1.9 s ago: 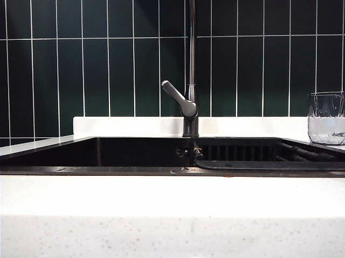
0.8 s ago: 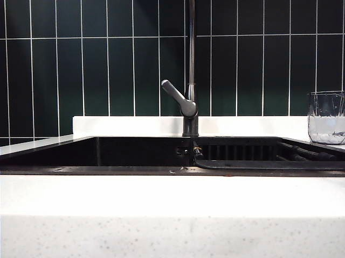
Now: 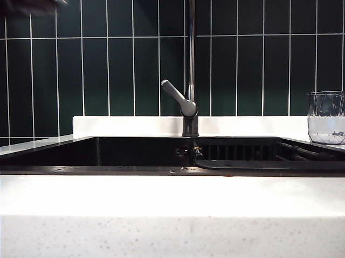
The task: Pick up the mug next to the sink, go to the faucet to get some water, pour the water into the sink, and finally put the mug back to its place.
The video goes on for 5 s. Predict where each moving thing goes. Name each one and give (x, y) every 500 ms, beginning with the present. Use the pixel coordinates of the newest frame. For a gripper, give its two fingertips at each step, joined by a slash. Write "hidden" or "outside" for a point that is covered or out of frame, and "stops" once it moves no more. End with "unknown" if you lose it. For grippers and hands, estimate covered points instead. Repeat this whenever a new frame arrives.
clear glass mug: (328, 118) (328, 118) (328, 118) (328, 118) (328, 118) (328, 118) (329, 118) (330, 118) (333, 117) (333, 117) (326, 92)
robot's left gripper: (56, 5)/(62, 2) (100, 22)/(103, 18) (100, 22)/(104, 17) (100, 22)/(104, 18) (104, 38)/(107, 34) (104, 38)/(107, 34) (106, 42)/(109, 38) (107, 42)/(111, 39) (112, 42)/(115, 39) (112, 42)/(116, 39) (111, 46)/(115, 43)
robot's right gripper: outside outside outside outside outside outside (341, 114)/outside (344, 115)/outside outside (344, 118)/(344, 118) (340, 94)/(340, 94)

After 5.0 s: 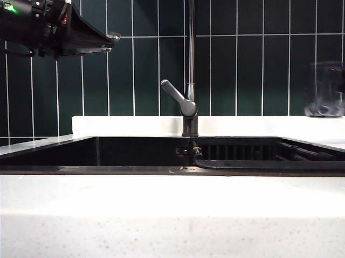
clear glass mug: (326, 89) (249, 63) (208, 38) (187, 22) (186, 23) stops
robot's left gripper: (111, 46)/(115, 43) (111, 47)/(114, 44) (109, 53)/(113, 50) (116, 76)/(120, 73) (131, 88)/(136, 78) (135, 98)/(143, 87) (141, 91)/(145, 82) (157, 94)/(159, 83) (169, 92)/(172, 82) (172, 82)/(174, 74) (174, 81)/(173, 74)
robot's right gripper: (336, 92)/(337, 92) (260, 74)/(261, 74) (213, 55)/(213, 55) (195, 40)/(195, 41) (192, 42)/(192, 43) (191, 40)/(192, 41) stops

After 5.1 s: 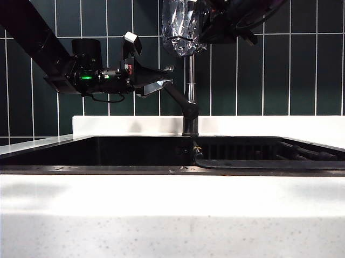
clear glass mug: (183, 21) (183, 23) (183, 23) (183, 24) (183, 25) (183, 26) (183, 26) (184, 30) (183, 30) (187, 41) (202, 62)
robot's left gripper: (174, 81)/(173, 74) (175, 80)/(176, 74) (173, 86)/(176, 80) (173, 86)/(176, 80) (169, 91)/(177, 86) (169, 91)/(178, 86) (167, 87)/(170, 83) (156, 81)/(157, 77) (136, 63)/(136, 62) (132, 52)/(132, 52) (131, 31)/(131, 31)
robot's right gripper: (189, 41)/(190, 42) (189, 42)/(190, 42) (189, 42)/(190, 42) (189, 43)/(190, 44) (189, 44)/(190, 44) (189, 44)/(190, 44) (190, 44)/(190, 44) (190, 48)/(191, 48) (190, 48)/(191, 48) (192, 54)/(193, 55) (206, 75)/(206, 75)

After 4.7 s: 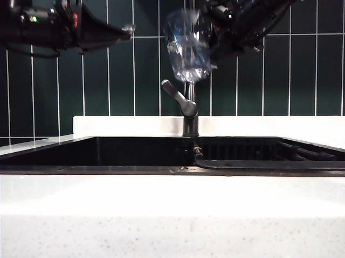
clear glass mug: (188, 46) (216, 77) (237, 92) (245, 92) (250, 89) (265, 79) (279, 70) (268, 70) (241, 64) (244, 50) (287, 47)
robot's left gripper: (131, 37)/(131, 37) (142, 36)/(142, 36) (148, 47)/(149, 47) (147, 55)/(148, 55) (145, 65)/(146, 64) (145, 66)/(145, 65) (145, 65)/(145, 64) (145, 65)/(145, 64) (145, 49)/(145, 49) (141, 30)/(141, 29) (162, 7)/(162, 6)
robot's right gripper: (195, 61)/(196, 62) (219, 88)/(219, 88) (236, 92)/(237, 91) (242, 88)/(242, 88) (234, 80)/(235, 79) (248, 70)/(248, 69) (259, 60)/(259, 59) (253, 61)/(253, 60) (247, 65)/(248, 65) (260, 51)/(261, 51) (297, 56)/(298, 56)

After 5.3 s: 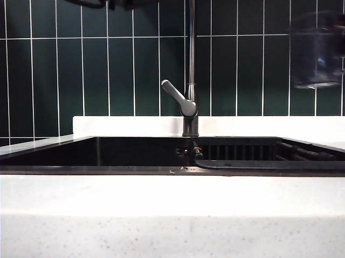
clear glass mug: (316, 51) (341, 66) (336, 92) (334, 99) (335, 104) (340, 107) (337, 106) (336, 106) (338, 112) (338, 116) (337, 116)
robot's right gripper: (332, 56)/(333, 56) outside outside outside outside outside outside outside outside outside outside

